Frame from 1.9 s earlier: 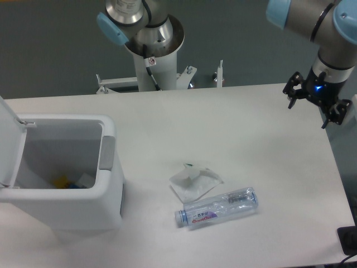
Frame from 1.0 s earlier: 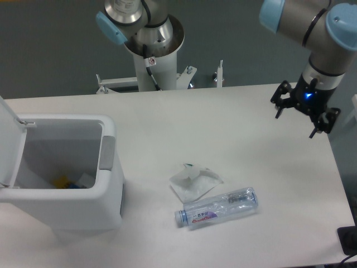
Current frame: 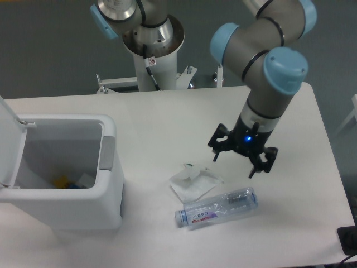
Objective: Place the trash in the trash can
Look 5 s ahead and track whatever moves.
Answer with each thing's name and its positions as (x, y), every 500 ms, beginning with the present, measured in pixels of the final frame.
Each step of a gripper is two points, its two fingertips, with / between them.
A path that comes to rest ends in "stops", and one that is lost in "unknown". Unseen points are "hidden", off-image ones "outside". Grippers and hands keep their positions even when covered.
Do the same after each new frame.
crumpled white plastic wrapper: (194, 183) (194, 183) (194, 183) (194, 183) (200, 179) (210, 175) (209, 168) (200, 160) (140, 159) (92, 161) (78, 171)
gripper: (252, 173)/(219, 157) (223, 187)/(191, 172) (211, 180)/(184, 166) (188, 172)/(182, 169) (188, 171)/(188, 171) (198, 164)/(198, 164) (209, 153)/(209, 153) (192, 144)/(192, 144) (131, 137)/(131, 137) (85, 141)/(79, 137) (97, 149)/(57, 121)

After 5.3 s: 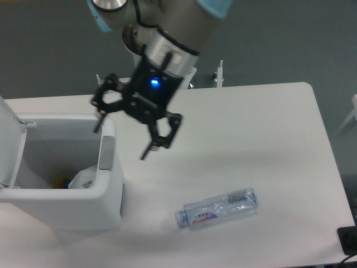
clear plastic water bottle: (218, 209) (218, 209) (218, 208) (218, 208) (218, 208) (218, 208) (218, 208) (218, 208) (217, 196) (220, 185) (224, 184)
gripper: (129, 152)/(88, 127) (196, 175)/(153, 155) (236, 186)/(198, 167) (254, 199)/(222, 178) (237, 216)/(209, 193) (217, 220)/(194, 196) (204, 216)/(183, 192) (201, 221)/(181, 198) (201, 223)/(187, 206) (199, 218)/(191, 208) (211, 213)/(204, 205)

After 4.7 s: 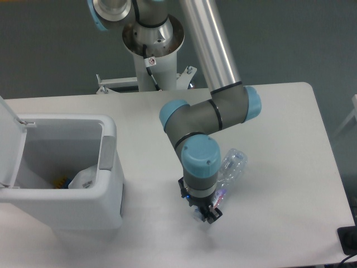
clear plastic water bottle: (222, 183) (226, 185) (208, 190) (178, 173) (116, 161) (46, 154) (61, 163) stops
gripper: (199, 217)/(192, 209) (213, 218)/(204, 210) (201, 219)/(190, 212) (181, 197)/(167, 186) (71, 159)/(60, 144) (17, 163)/(9, 145) (33, 175)/(14, 131) (137, 183)/(99, 143) (275, 193)/(230, 177) (319, 182)/(276, 174) (320, 159)/(284, 144)

